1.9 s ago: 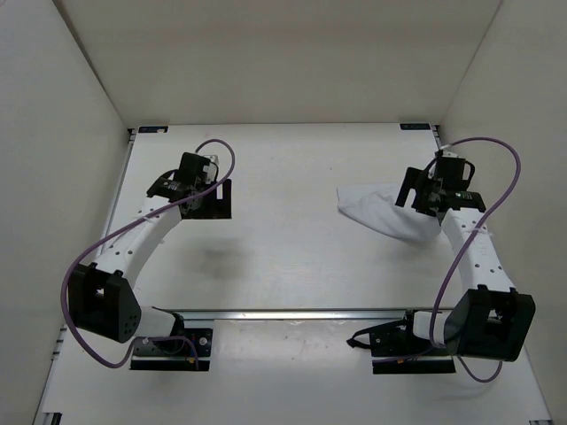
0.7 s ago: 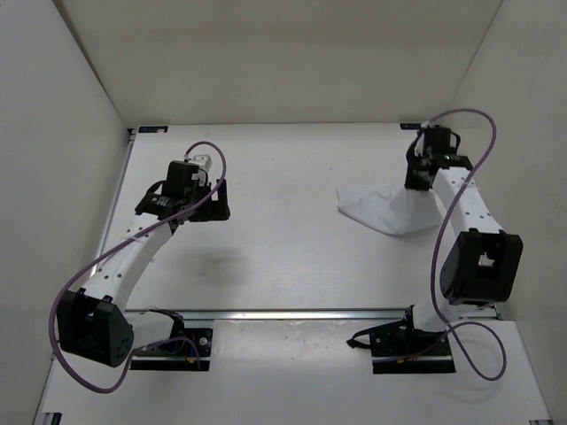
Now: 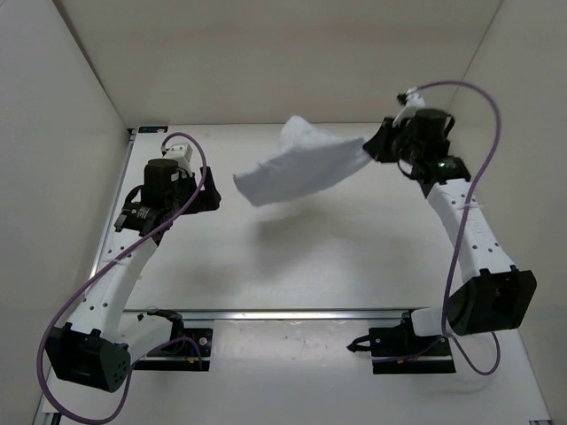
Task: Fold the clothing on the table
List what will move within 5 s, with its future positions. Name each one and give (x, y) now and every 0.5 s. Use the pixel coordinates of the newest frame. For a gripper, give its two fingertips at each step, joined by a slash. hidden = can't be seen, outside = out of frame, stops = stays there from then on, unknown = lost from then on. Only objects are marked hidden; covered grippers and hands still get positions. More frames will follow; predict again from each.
white cloth: (301, 164) (299, 247) (299, 249) (299, 249) (299, 249) (291, 241) (271, 224) (223, 187) (236, 188) (268, 219) (278, 234)
robot's left gripper: (190, 199)/(219, 196) (202, 208)/(230, 207) (221, 228)/(245, 228) (231, 253)/(252, 251) (246, 248)/(262, 246) (261, 248)/(261, 248) (264, 173)/(264, 173) (212, 139)/(212, 139) (271, 184)/(271, 184) (300, 227)/(300, 227) (257, 239)/(277, 245)
robot's right gripper: (362, 147)/(364, 147) (339, 201)/(366, 205) (314, 257)/(339, 255) (312, 253)/(337, 254) (321, 243)/(346, 245) (325, 241)/(349, 243) (317, 241)/(340, 242) (322, 229)/(345, 231) (338, 229)/(361, 233) (339, 232)/(362, 236) (330, 232)/(353, 235)

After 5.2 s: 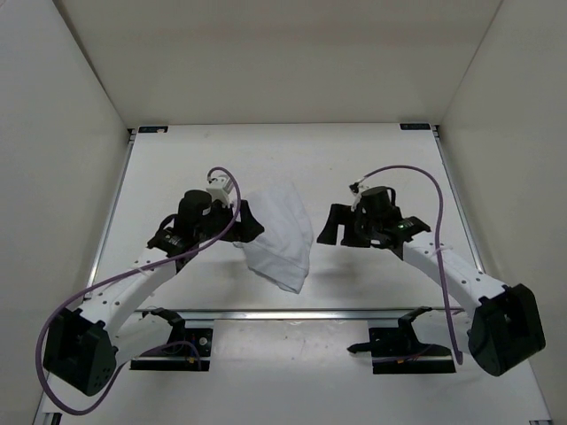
white cloth: (277, 236) (276, 236) (276, 236) (284, 229) (295, 220) (307, 210) (310, 205) (309, 202) (304, 200) (294, 200) (285, 203)
robot's left gripper: (241, 225)/(263, 228) (224, 231)/(247, 229) (212, 230)/(236, 223) (212, 234)/(233, 225) (249, 244)/(263, 234) (262, 241)/(272, 228) (279, 243)/(282, 228) (274, 237)/(274, 220) (278, 234)/(276, 216) (281, 223)/(279, 209) (269, 213)/(267, 202)
robot's right gripper: (318, 239)/(341, 242) (300, 267)/(318, 268) (295, 276)/(309, 277) (305, 272)/(307, 272) (318, 232)/(320, 232) (310, 183)/(311, 183) (303, 163)/(304, 163) (298, 166)/(300, 166) (292, 153)/(294, 152) (277, 165)/(278, 165) (272, 169)/(274, 169)

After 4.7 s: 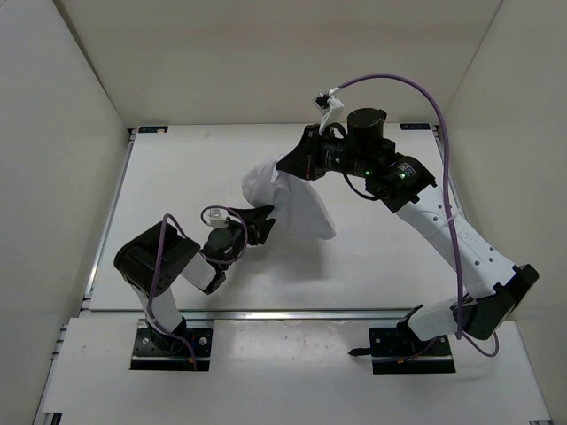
white cloth: (290, 200) (282, 205) (283, 203) (283, 181) (292, 199) (292, 215) (292, 230) (291, 245) stops
robot's left gripper: (273, 218)/(272, 206) (266, 209)/(264, 198) (265, 191)/(265, 191) (226, 146)/(226, 146) (240, 187)/(240, 187) (249, 86)/(249, 86) (247, 232)/(247, 232) (238, 278)/(245, 277) (228, 285)/(244, 282) (228, 299)/(239, 295) (235, 297)/(242, 295)
robot's right gripper: (276, 165)/(278, 165) (271, 171)/(272, 170) (271, 170)/(272, 170) (325, 147)/(327, 147) (338, 175)/(340, 175) (370, 93)/(372, 93) (350, 228)/(352, 229) (343, 268)/(347, 270) (335, 285)/(346, 287) (339, 299)/(342, 299) (337, 297)/(339, 298)

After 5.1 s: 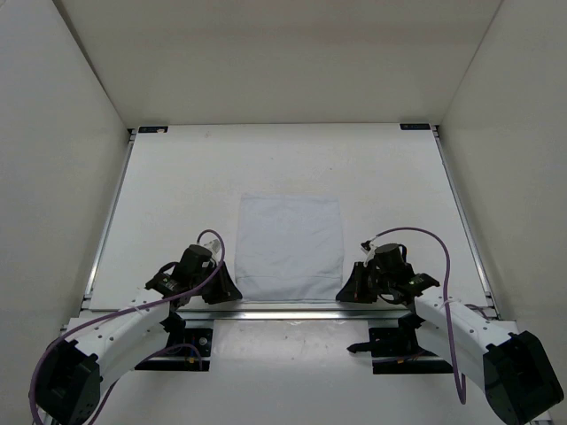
white cloth: (291, 249) (288, 232) (293, 183) (296, 160) (295, 185) (293, 210) (294, 181) (292, 171) (285, 201) (286, 196) (282, 188)
robot's left gripper: (236, 297)/(241, 295) (241, 272)/(241, 272) (261, 147)/(261, 147) (247, 198)/(247, 198) (238, 241)/(238, 241) (252, 182)/(252, 182) (252, 183)/(252, 183) (247, 158)/(247, 158) (238, 206)/(238, 206) (243, 194)/(243, 194) (228, 186)/(249, 178)
robot's right gripper: (337, 297)/(339, 298) (336, 269)/(337, 269) (348, 136)/(350, 136) (345, 207)/(347, 207) (335, 244)/(337, 245) (336, 189)/(337, 189) (329, 183)/(330, 184) (338, 161)/(340, 161) (332, 220)/(333, 220) (328, 181)/(330, 182) (313, 162)/(323, 166)

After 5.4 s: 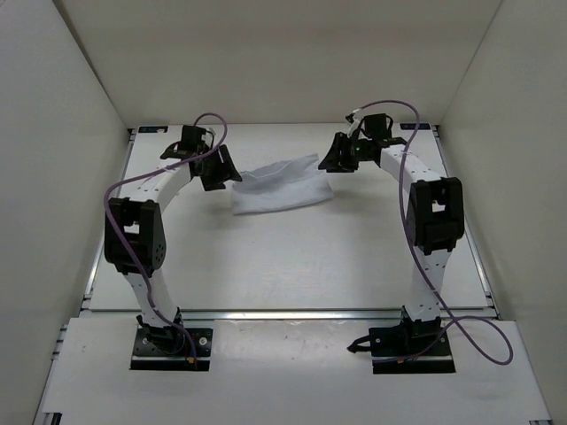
white cloth: (282, 186) (281, 186) (282, 187) (284, 200) (289, 219) (299, 230) (299, 230) (300, 228) (301, 225) stops
robot's left gripper: (226, 186)/(241, 179) (250, 186)/(250, 186) (250, 208)/(250, 208) (247, 217)/(247, 217) (241, 248)/(241, 248) (239, 233)/(248, 229) (243, 221)/(243, 221) (239, 231)/(239, 231) (248, 233)/(248, 233) (280, 240)/(280, 240) (282, 238)/(282, 238)
robot's right gripper: (319, 168)/(326, 170) (312, 176)/(317, 177) (317, 194)/(319, 194) (331, 209)/(332, 210) (331, 240)/(333, 241) (340, 234)/(355, 241) (337, 239)/(352, 247) (335, 237)/(341, 239) (344, 233)/(346, 234) (326, 208)/(328, 208) (290, 228)/(291, 228)

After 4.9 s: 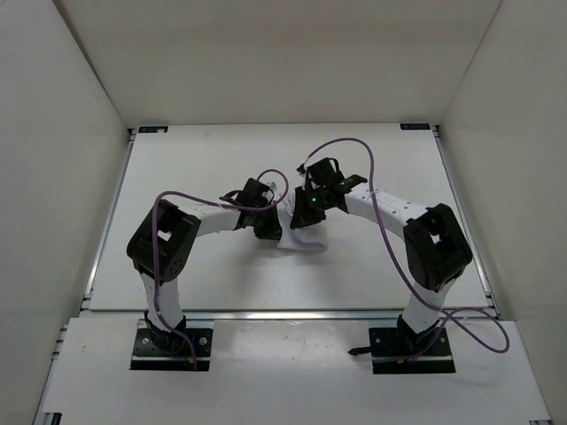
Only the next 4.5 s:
robot's left gripper: (283, 238)/(283, 238) (270, 238)/(270, 238) (246, 222)/(246, 222) (261, 243)/(276, 233) (273, 228)/(282, 217) (274, 237)/(284, 226) (276, 236)/(285, 225) (283, 228)/(287, 223) (285, 215)/(285, 215) (287, 205)/(287, 205)
robot's right gripper: (292, 226)/(294, 226) (272, 220)/(286, 221) (307, 195)/(316, 197) (306, 230)/(310, 231) (304, 233)/(307, 233) (304, 231)/(306, 232) (303, 233)/(305, 233) (301, 235)/(304, 235) (308, 238)/(319, 240) (304, 246)/(306, 246)

